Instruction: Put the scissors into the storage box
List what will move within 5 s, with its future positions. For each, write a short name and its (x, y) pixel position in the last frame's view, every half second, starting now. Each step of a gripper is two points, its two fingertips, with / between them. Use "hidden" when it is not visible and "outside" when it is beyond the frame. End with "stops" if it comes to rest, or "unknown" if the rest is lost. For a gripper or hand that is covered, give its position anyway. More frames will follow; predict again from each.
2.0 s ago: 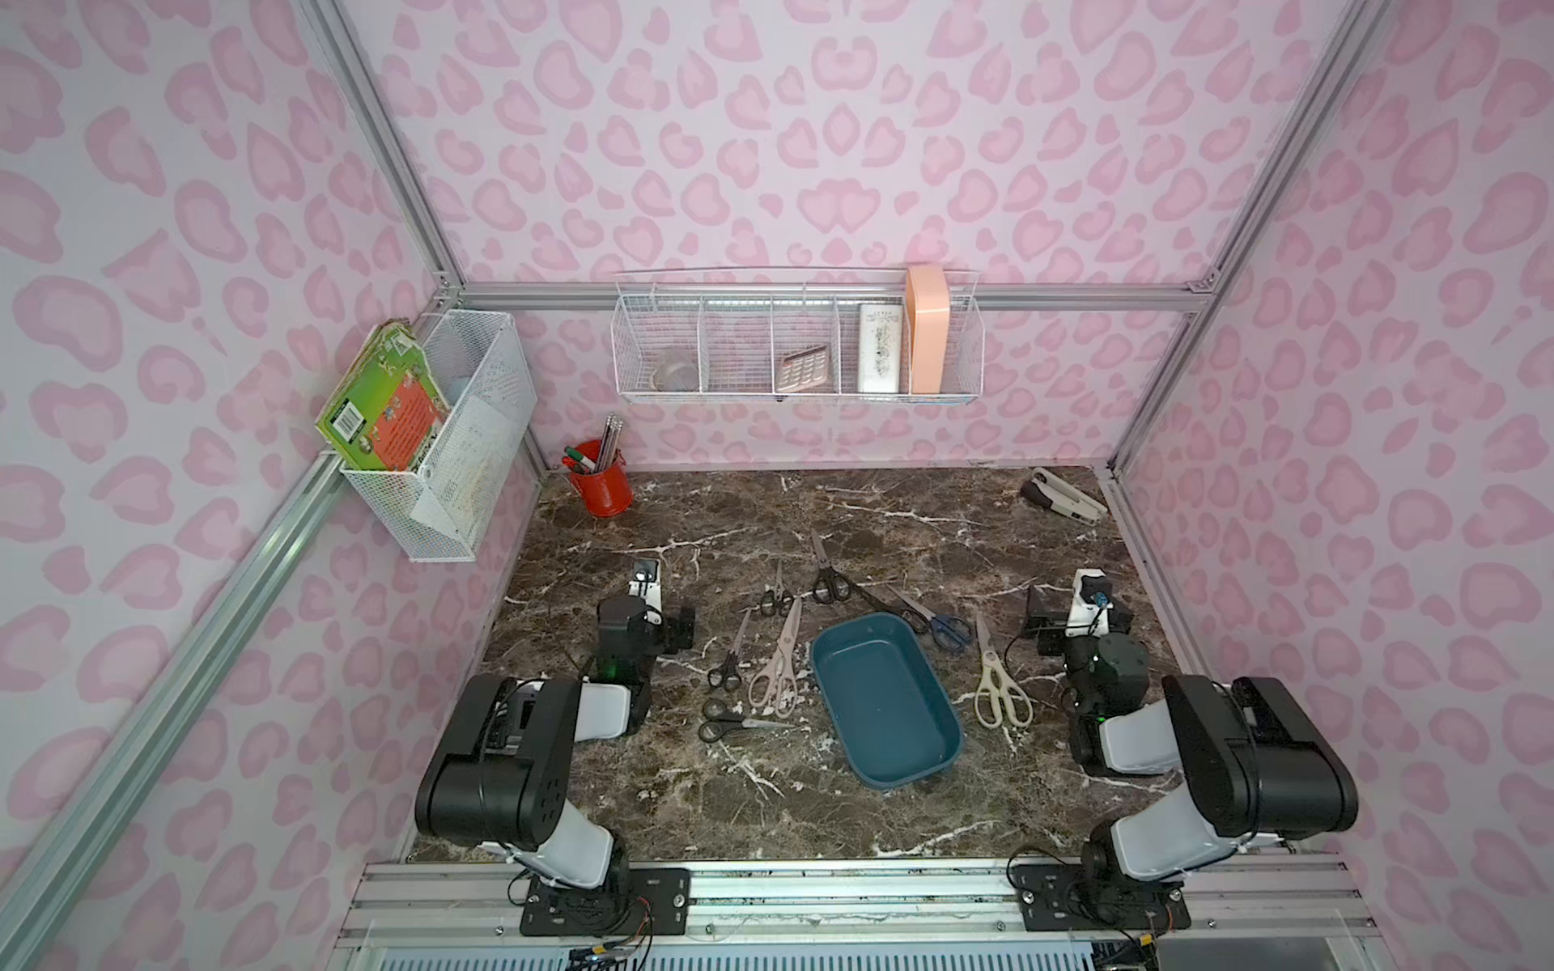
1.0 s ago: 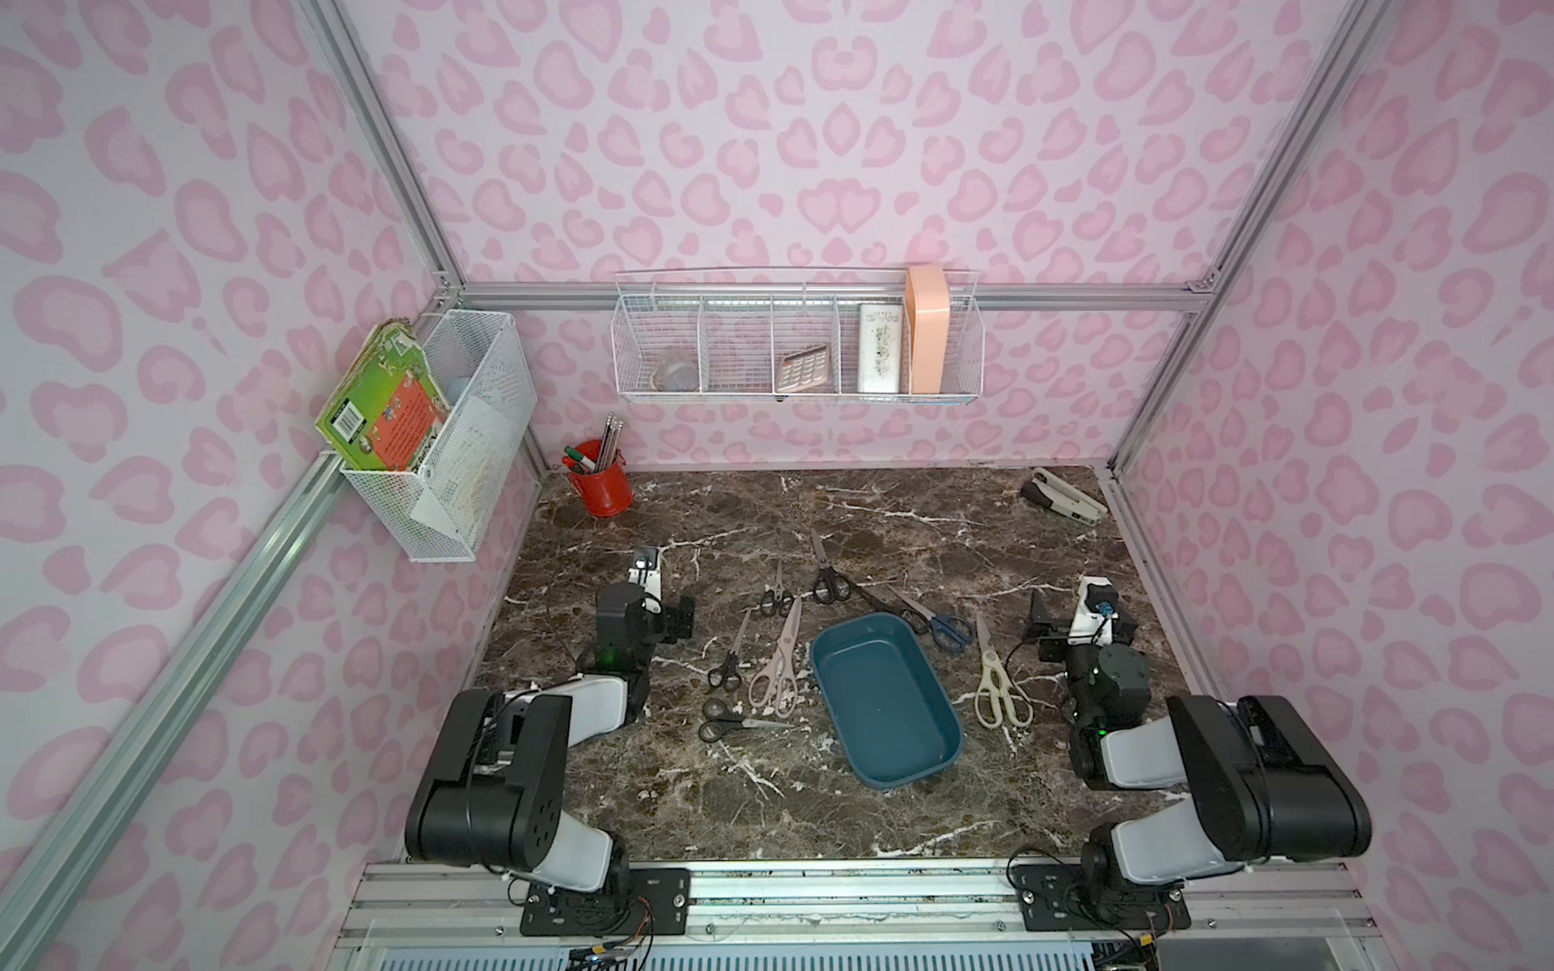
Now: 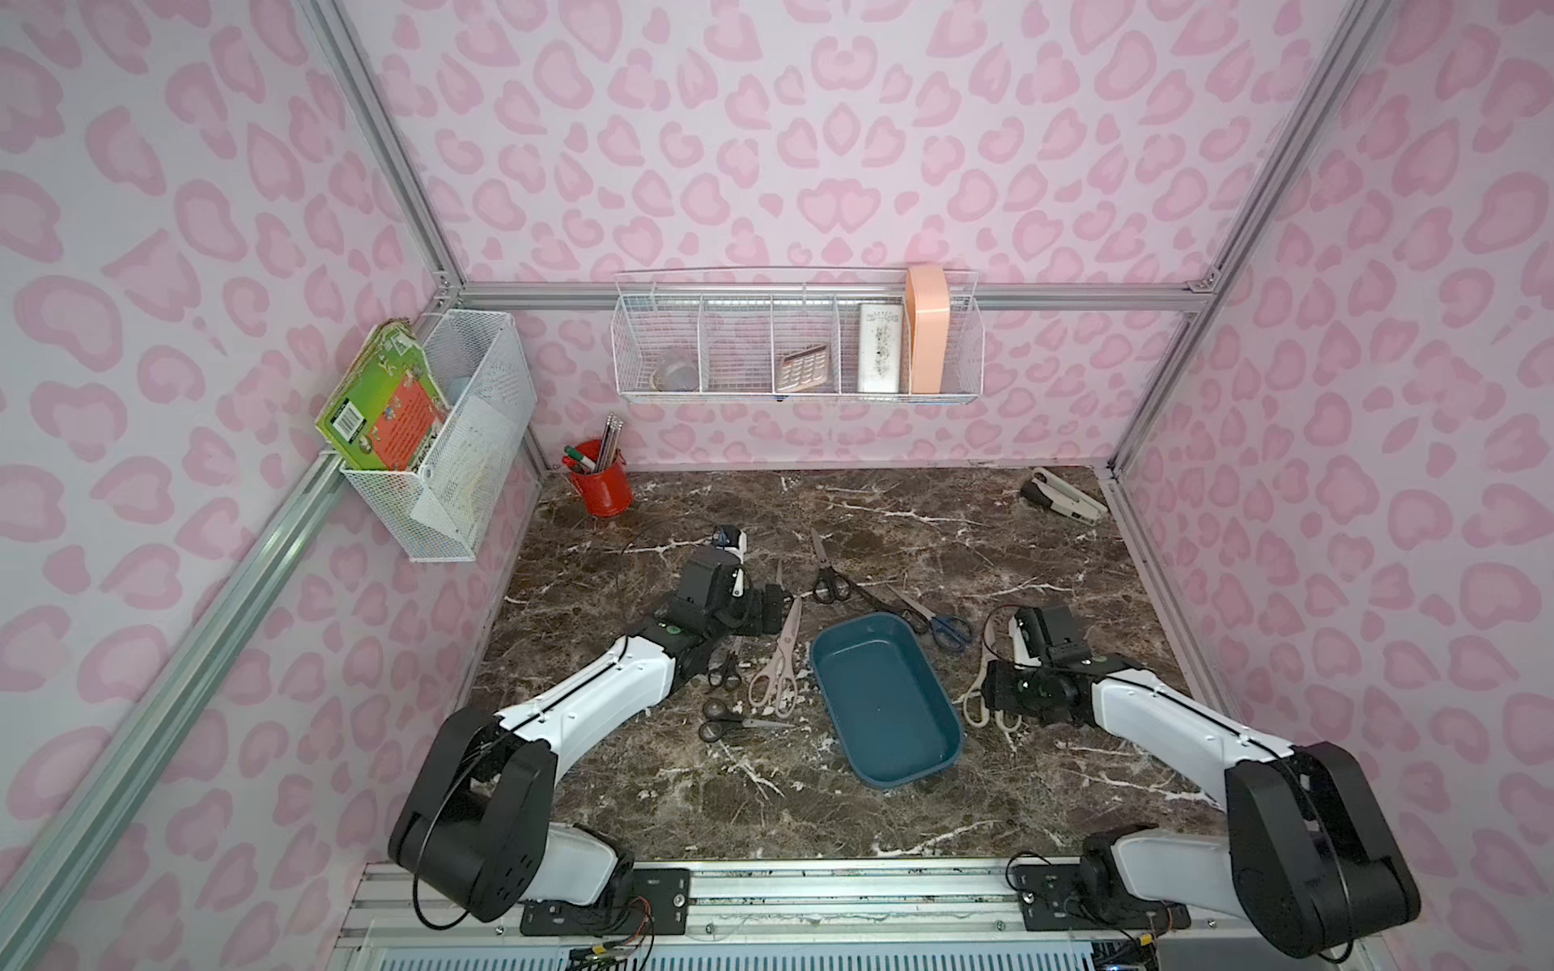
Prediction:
cream kitchen scissors: (995, 680) (995, 680) (995, 680) (995, 680) (995, 680) (994, 682) (993, 682) (993, 682) (993, 682) (995, 675) (984, 651)
left gripper: (787, 592)/(779, 631) (780, 594)/(774, 633) (774, 597)/(769, 639) (771, 599)/(766, 640) (768, 600)/(765, 641) (767, 600)/(763, 641) (765, 600)/(762, 641) stops
right gripper: (983, 704)/(991, 665) (980, 702)/(985, 662) (978, 709)/(983, 670) (971, 705)/(976, 668) (969, 702)/(974, 666) (975, 690)/(979, 653) (972, 695)/(977, 658) (969, 702)/(974, 663) (966, 704)/(971, 670) (966, 697)/(969, 677) (964, 675)/(966, 658)

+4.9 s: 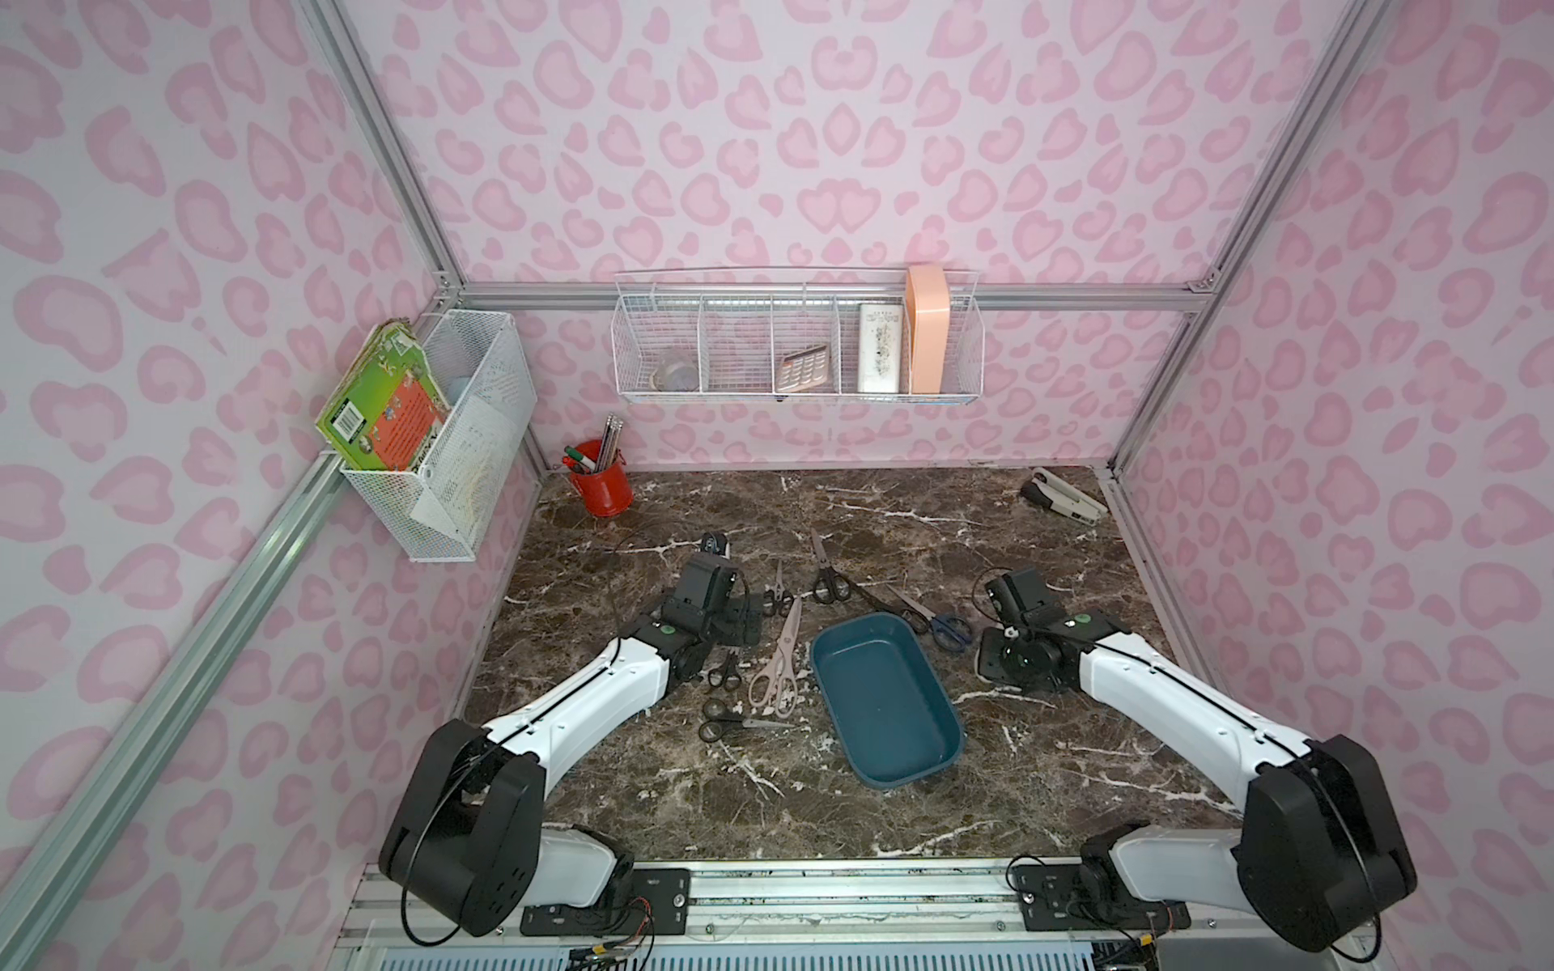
cream kitchen scissors: (1003, 653) (908, 641) (877, 714) stops
blue-handled scissors: (937, 626) hidden (937, 626) hidden hidden (937, 626) (937, 625) (938, 622) (941, 617) (925, 619) (879, 709)
left gripper: (760, 600)/(758, 641) (733, 583)/(733, 624) (714, 583)/(716, 621) (718, 581)/(721, 621) (731, 585)/(732, 626) (745, 592)/(748, 631) (745, 592)/(748, 633) (745, 592)/(747, 634) (743, 592)/(746, 634) (741, 592)/(743, 631) (733, 585)/(736, 626)
right gripper: (979, 672)/(981, 655) (908, 685)/(908, 668) (877, 760)/(872, 745) (890, 716)/(885, 689) (926, 671)/(921, 636) (958, 639)/(954, 604) (951, 643)/(942, 613) (947, 645)/(935, 620) (947, 641)/(937, 623) (928, 648)/(920, 631) (877, 748)/(867, 731)

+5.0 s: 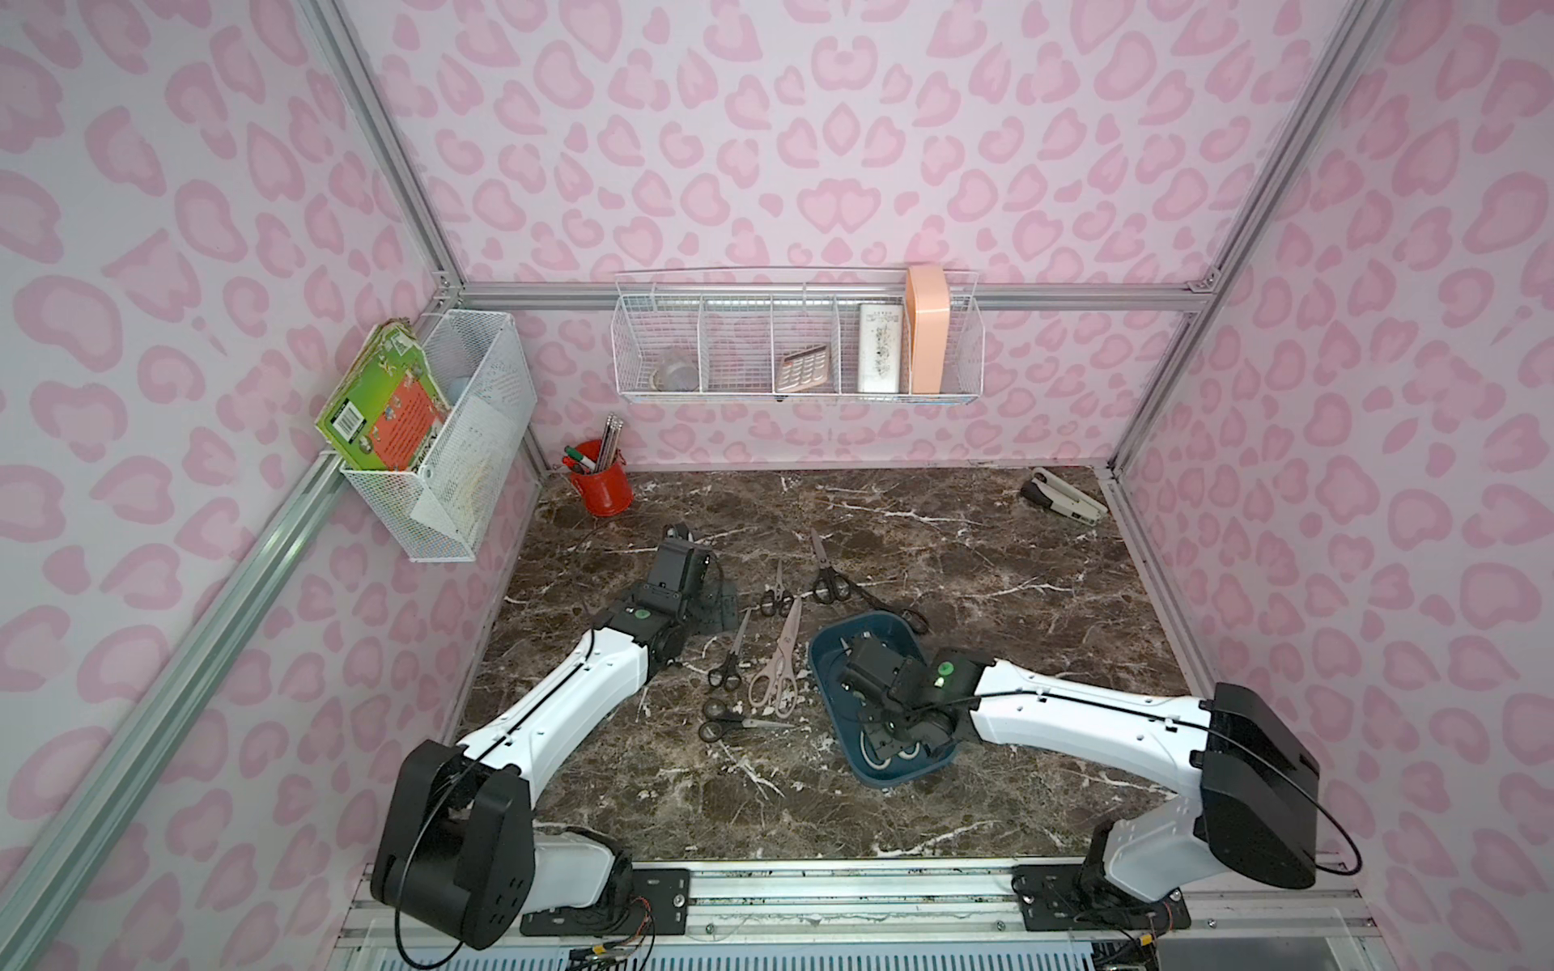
all-black scissors: (889, 607) (889, 607) (889, 607) (889, 607) (889, 607) (895, 605) (925, 603) (932, 601) (931, 598) (932, 593) (940, 579)
right gripper: (877, 748)/(867, 731) (877, 757)/(867, 736) (881, 687)/(874, 653) (920, 619)/(915, 583) (920, 631)/(913, 601) (922, 626)/(915, 601) (952, 624)/(945, 598) (951, 627)/(943, 600) (942, 629)/(932, 605) (938, 627)/(930, 609) (945, 613)/(938, 596)

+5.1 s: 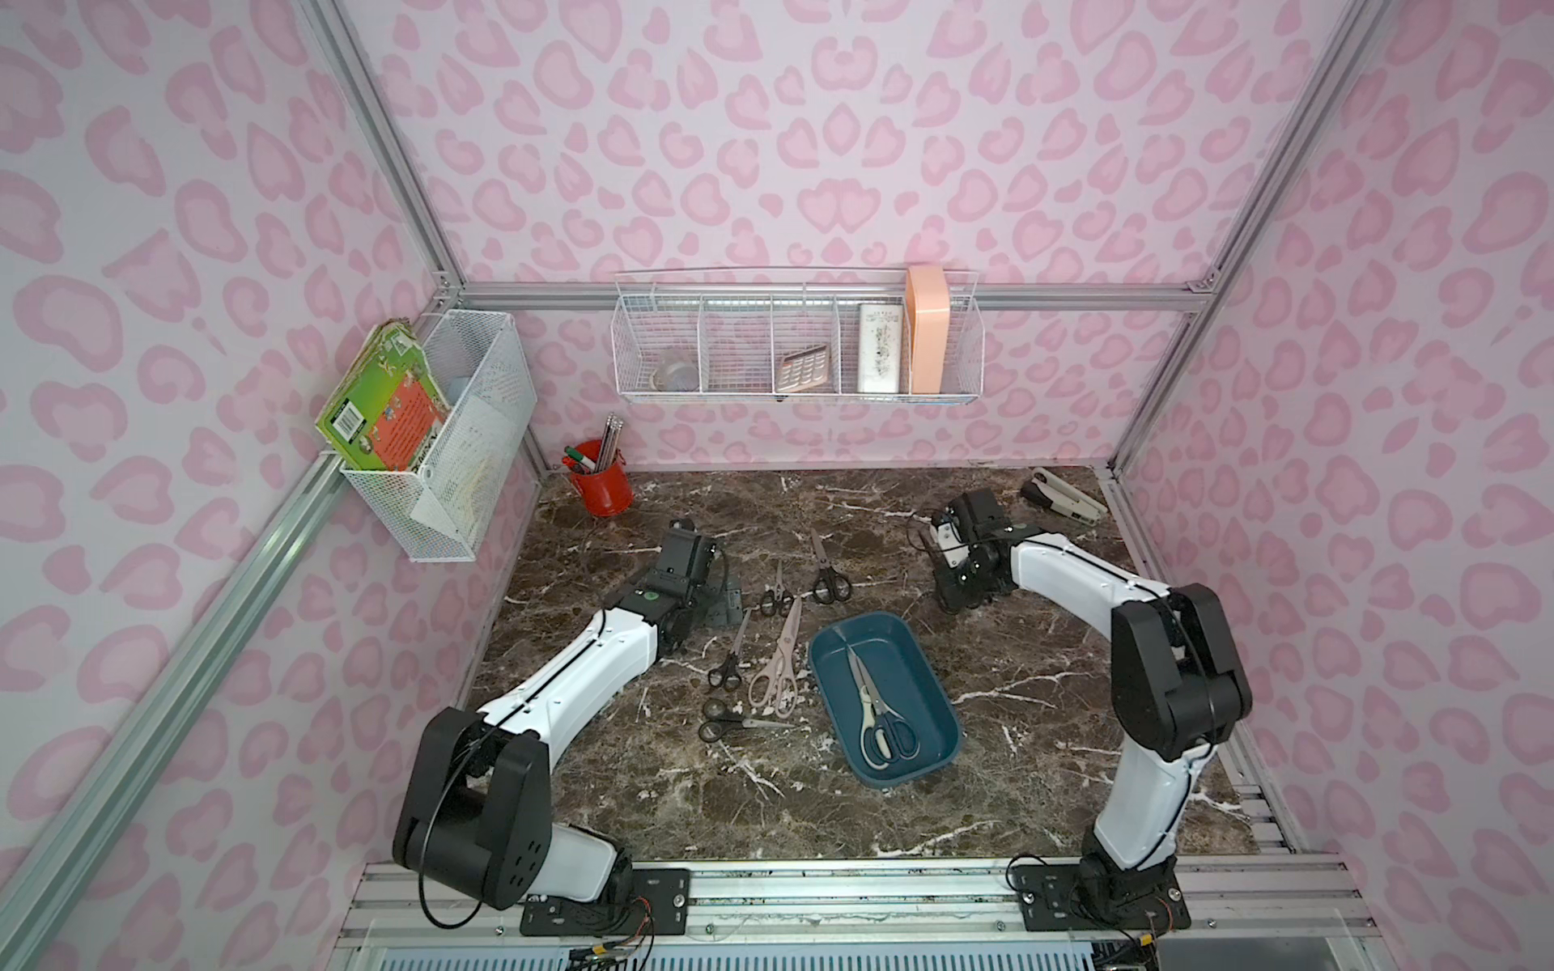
cream kitchen scissors: (879, 716) (879, 716) (879, 716) (879, 716) (879, 716) (879, 716) (913, 698) (963, 677) (979, 664) stops
blue-handled scissors: (886, 719) (886, 719) (886, 719) (886, 719) (886, 719) (886, 719) (920, 700) (970, 677) (986, 664) (991, 660) hidden
all-black scissors: (942, 575) (903, 616) (885, 698) (882, 709) (884, 711) (884, 711) (915, 693) (961, 671) (977, 657) stops
teal storage box: (884, 699) (884, 699) (884, 699) (884, 699) (884, 699) (884, 699) (922, 680) (975, 660) (991, 647) stops
left gripper: (738, 585)/(741, 624) (734, 578)/(736, 615) (729, 582)/(731, 621) (726, 585)/(729, 624) (721, 588)/(724, 627) (706, 589)/(712, 628) (704, 591)/(711, 630) (710, 590)/(716, 629) (719, 584)/(722, 623) stops
right gripper: (947, 609)/(940, 592) (915, 655)/(906, 638) (893, 742)/(883, 725) (882, 754)/(872, 733) (865, 716)/(854, 681) (832, 726)/(816, 690) (853, 705)/(841, 670) (896, 666)/(887, 631) (890, 625)/(883, 593) (841, 604)/(831, 572) (818, 600)/(808, 572)

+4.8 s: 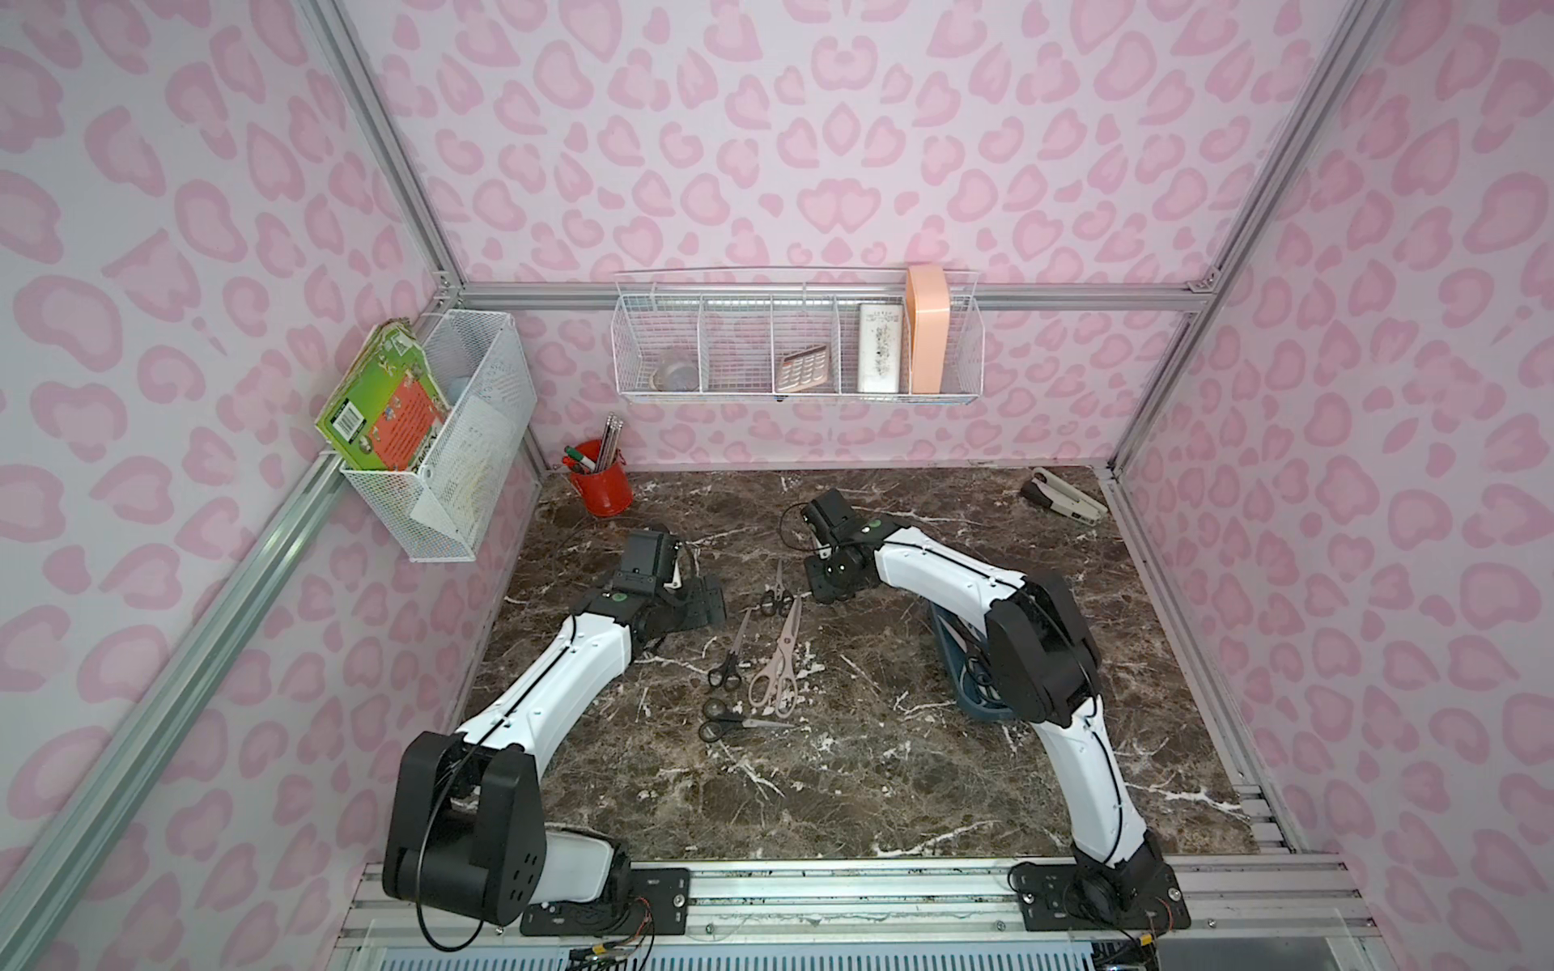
black-handled steel scissors: (828, 575) (828, 575) (824, 573) (823, 570) (878, 569) (937, 595) (985, 652) stops
left gripper: (721, 583)/(724, 621) (721, 583)/(724, 621) (719, 583)/(721, 621) (719, 583)/(721, 621) (720, 581)/(723, 621) (727, 581)/(729, 622) (740, 585)/(743, 626) (736, 587)/(738, 629) (736, 583)/(738, 624) (710, 588)/(717, 626) (683, 592)/(695, 628)
right gripper: (818, 600)/(809, 570) (816, 600)/(806, 575) (814, 597)/(806, 580) (813, 595)/(806, 578) (869, 596)/(863, 579) (927, 624)/(923, 607) (975, 683)/(970, 666) (976, 680)/(971, 656) (987, 650)/(983, 619) (861, 665)/(851, 629) (768, 697)/(749, 665)

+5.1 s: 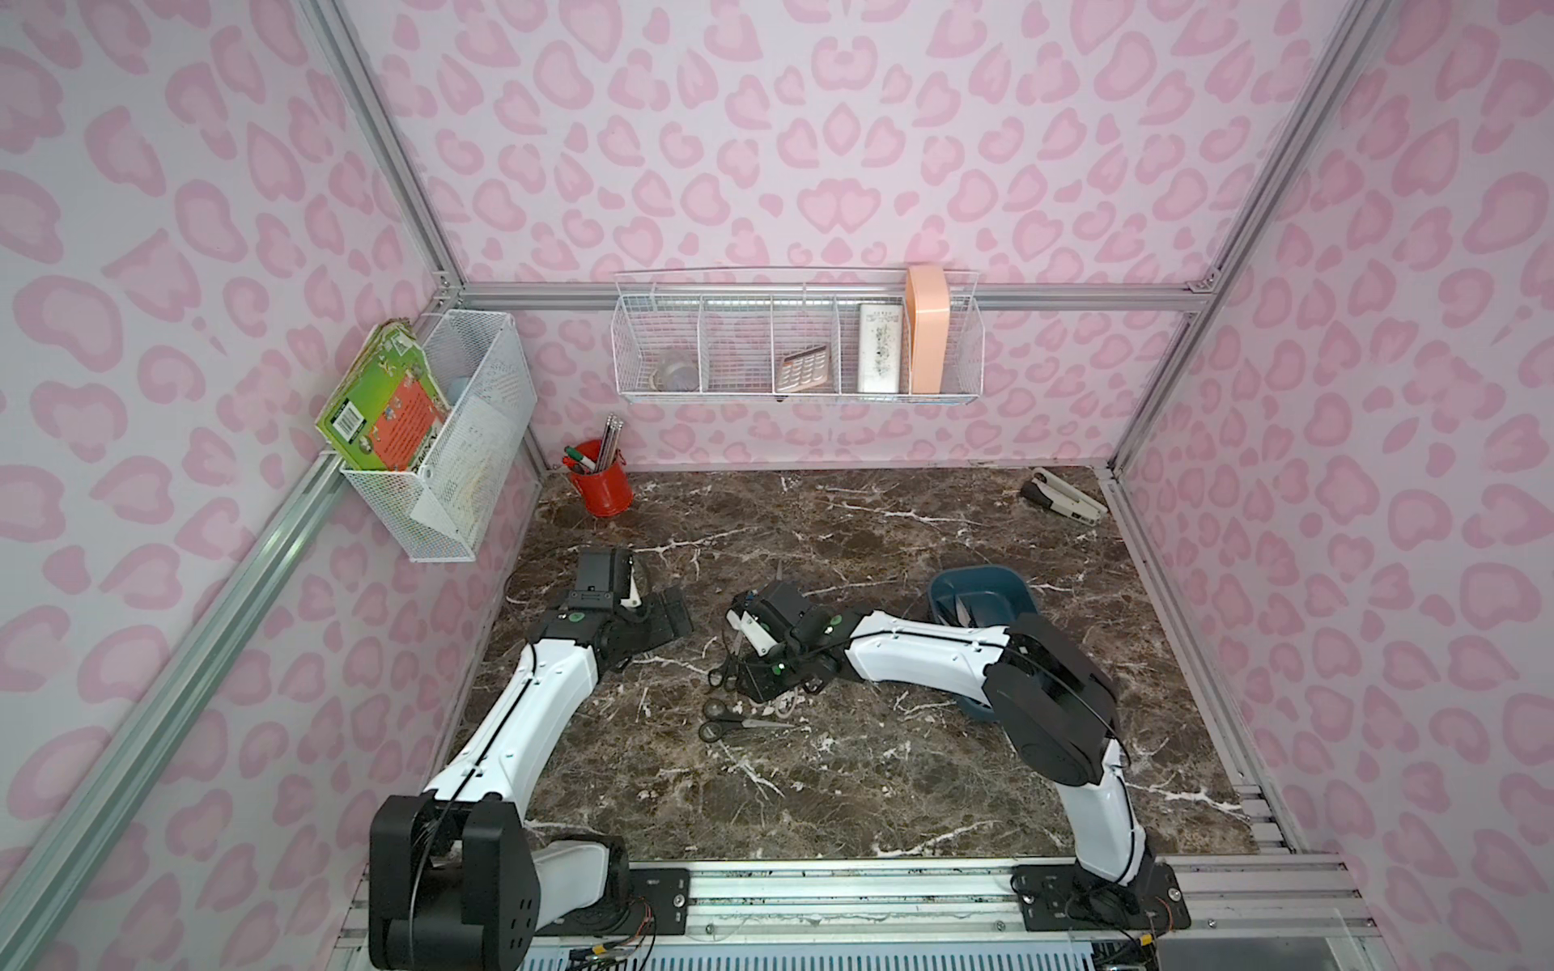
right gripper: (755, 702)/(736, 670) (767, 706)/(753, 677) (816, 699)/(804, 670) (820, 698)/(807, 668) (825, 697)/(810, 666) (819, 693)/(805, 662) (815, 690)/(802, 661) (821, 687)/(806, 655) (816, 694)/(801, 663) stops

